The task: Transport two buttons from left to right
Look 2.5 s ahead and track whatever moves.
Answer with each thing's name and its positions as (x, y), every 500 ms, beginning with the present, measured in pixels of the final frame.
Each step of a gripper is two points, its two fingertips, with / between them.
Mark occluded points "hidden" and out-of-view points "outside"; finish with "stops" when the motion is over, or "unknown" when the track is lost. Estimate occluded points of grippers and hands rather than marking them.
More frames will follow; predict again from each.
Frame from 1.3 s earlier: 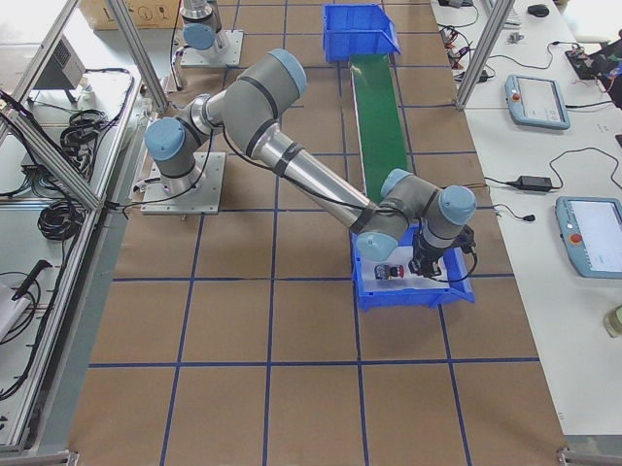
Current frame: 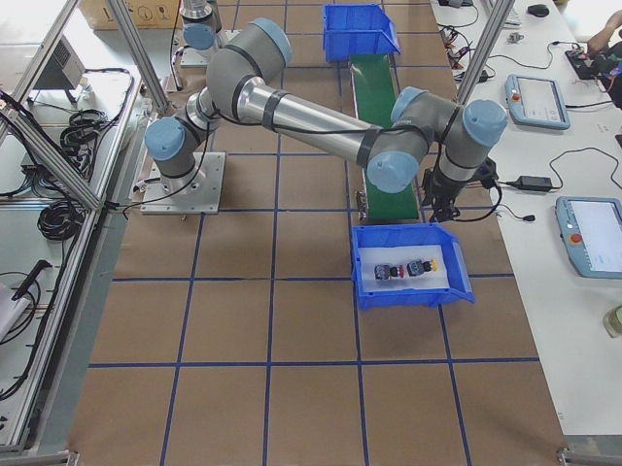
robot's right gripper: (427, 209)/(434, 224) (425, 145)/(431, 159) (392, 97)/(397, 113) (350, 77)/(355, 99) (338, 67)/(346, 87) (338, 64)/(343, 83)

